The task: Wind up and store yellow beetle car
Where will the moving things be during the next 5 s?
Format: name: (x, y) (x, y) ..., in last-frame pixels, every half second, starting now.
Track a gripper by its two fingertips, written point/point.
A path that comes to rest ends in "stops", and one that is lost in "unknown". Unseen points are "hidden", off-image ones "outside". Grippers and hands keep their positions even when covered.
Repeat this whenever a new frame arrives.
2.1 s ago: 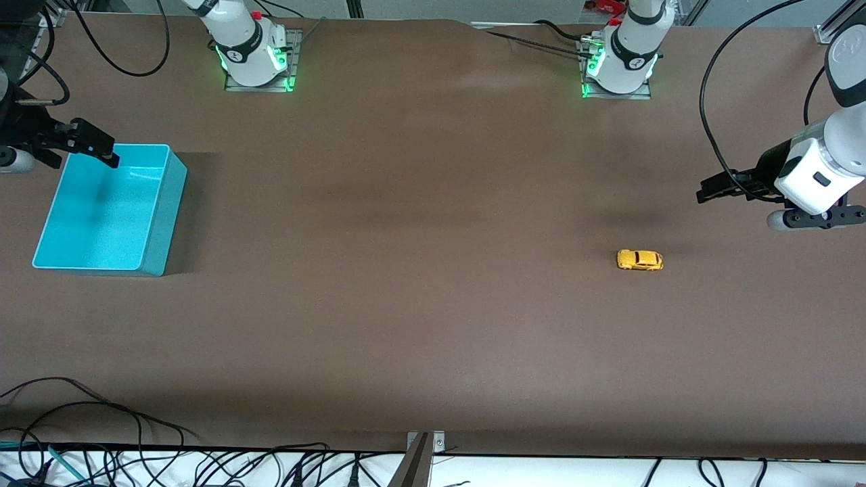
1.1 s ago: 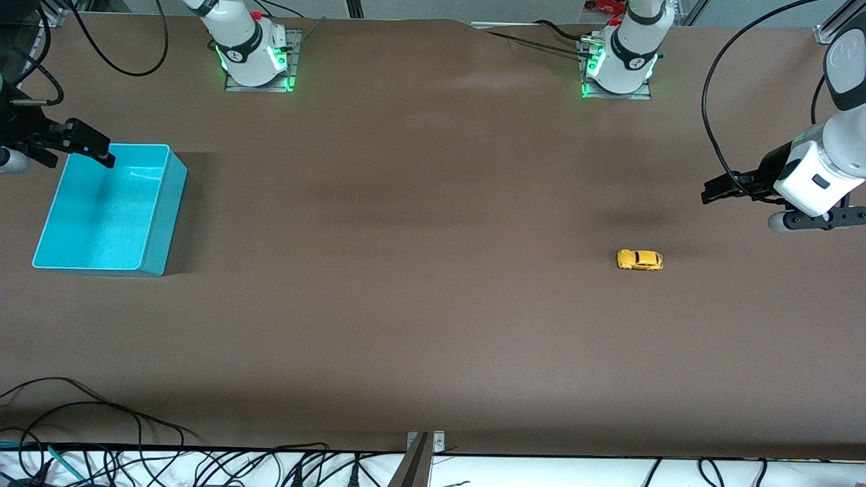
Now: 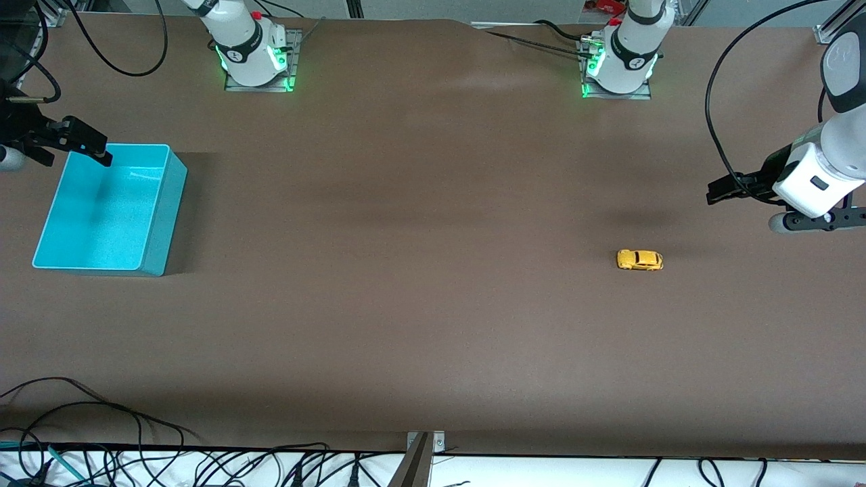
robot's left gripper: (710, 198)/(758, 195) (708, 201)/(755, 197) (707, 202)/(753, 198) (706, 202)/(752, 198) (698, 212)/(741, 201) (688, 248)/(716, 219) (666, 276)/(674, 240) (641, 275)/(643, 240) (645, 278)/(644, 243) (644, 275)/(642, 245) (642, 268)/(642, 252)
robot's right gripper: (57, 163)/(109, 163) (39, 159)/(91, 161) (41, 157)/(94, 157) stops

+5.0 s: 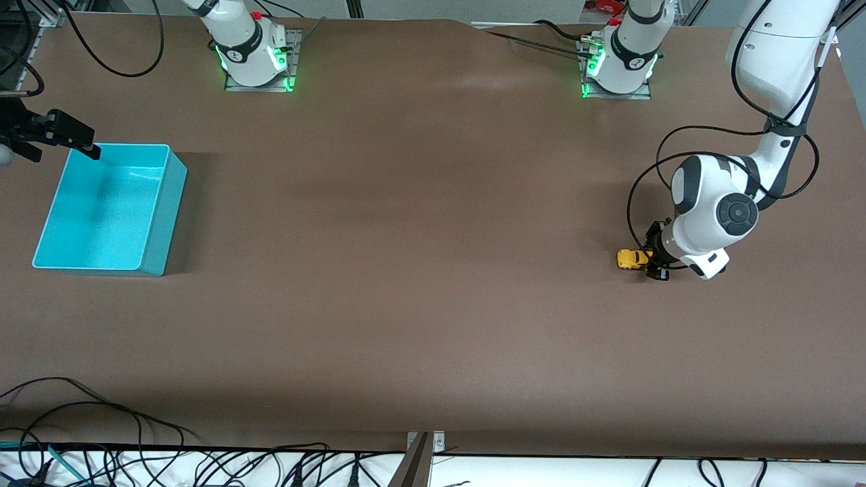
yellow beetle toy car: (640, 260) (605, 256) (599, 252) (620, 254) (639, 256) (651, 257) (645, 257) (623, 256) (486, 249) (303, 242) (241, 242)
robot's left gripper: (642, 268)/(642, 252) (605, 263)/(605, 247) (598, 260)/(598, 244) (622, 262)/(622, 246) (643, 264)/(643, 248) (653, 266)/(653, 249) (657, 266)/(656, 250) (658, 282)/(656, 248) (660, 284)/(659, 250) (670, 274)/(686, 243) (679, 246)/(718, 232)

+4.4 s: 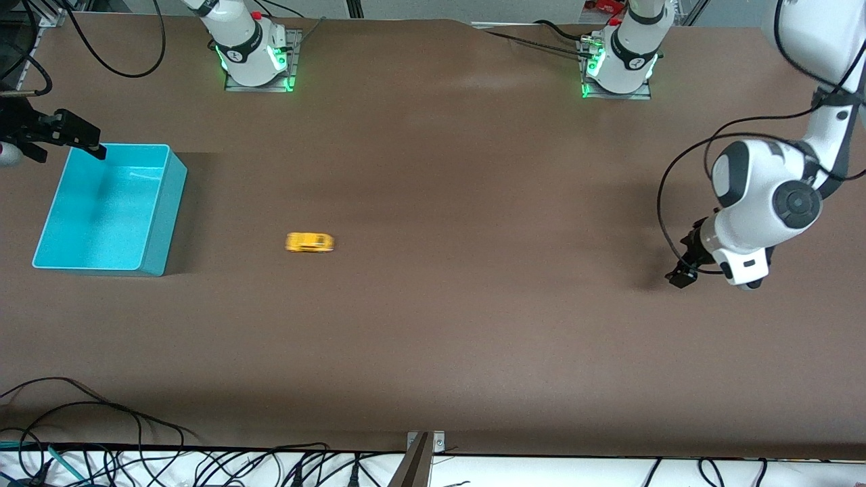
yellow beetle toy car: (310, 242) (247, 242) (199, 242) stops
robot's left gripper: (668, 277)/(680, 244) (679, 247)/(716, 232) (676, 242)/(719, 236) (689, 211)/(735, 215) (687, 206)/(732, 212) (687, 206)/(733, 211) stops
robot's right gripper: (50, 160)/(103, 157) (50, 160)/(103, 157) (51, 160)/(104, 157) (50, 161)/(104, 158) (62, 178)/(113, 175) (97, 201)/(143, 199) (137, 217)/(177, 220) (167, 212)/(196, 231) (184, 208)/(194, 240) (189, 214)/(188, 247) (197, 217)/(196, 250)

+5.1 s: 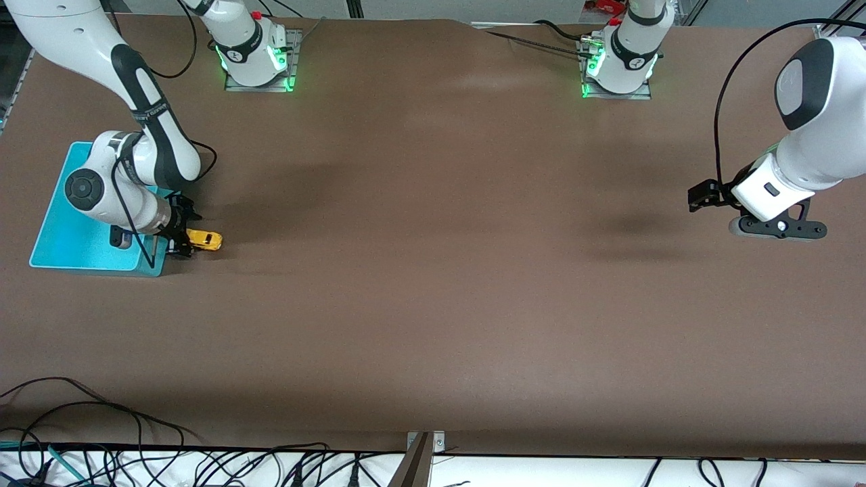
yellow beetle toy car: (199, 239) (188, 233) (174, 225) (149, 210) (124, 194) (106, 182) (115, 186) (130, 186) stops
robot's right gripper: (198, 219)/(197, 249) (197, 230)/(196, 246) (169, 219)/(170, 236) (147, 206)/(152, 223) (115, 190)/(124, 206) (100, 177)/(107, 193) (114, 187)/(117, 203) (126, 176)/(129, 192) (128, 171)/(133, 200) (107, 185)/(111, 220) (112, 195)/(115, 232)

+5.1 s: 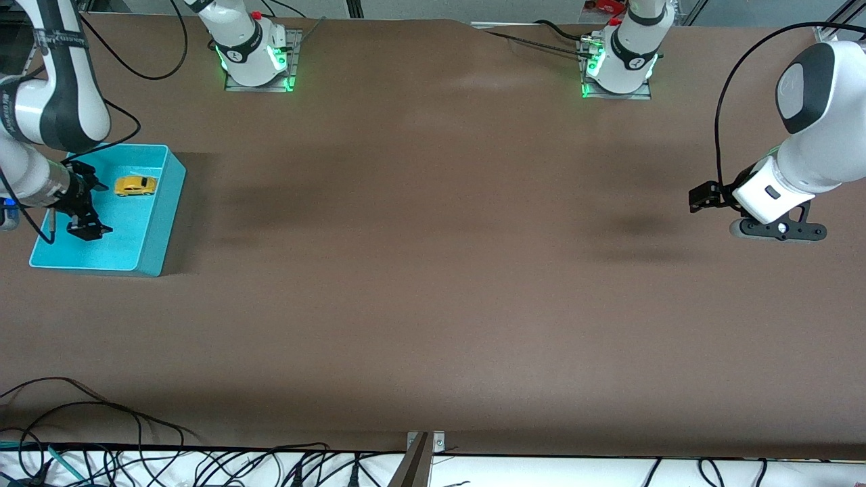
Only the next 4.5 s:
robot's right gripper: (107, 192)/(111, 230) (96, 182)/(111, 219) (86, 165)/(118, 193) (104, 151)/(131, 173) (83, 148)/(119, 166) (48, 153)/(91, 167) (52, 159)/(99, 163) (78, 164)/(127, 164) (72, 159)/(123, 159) (70, 157)/(120, 157)

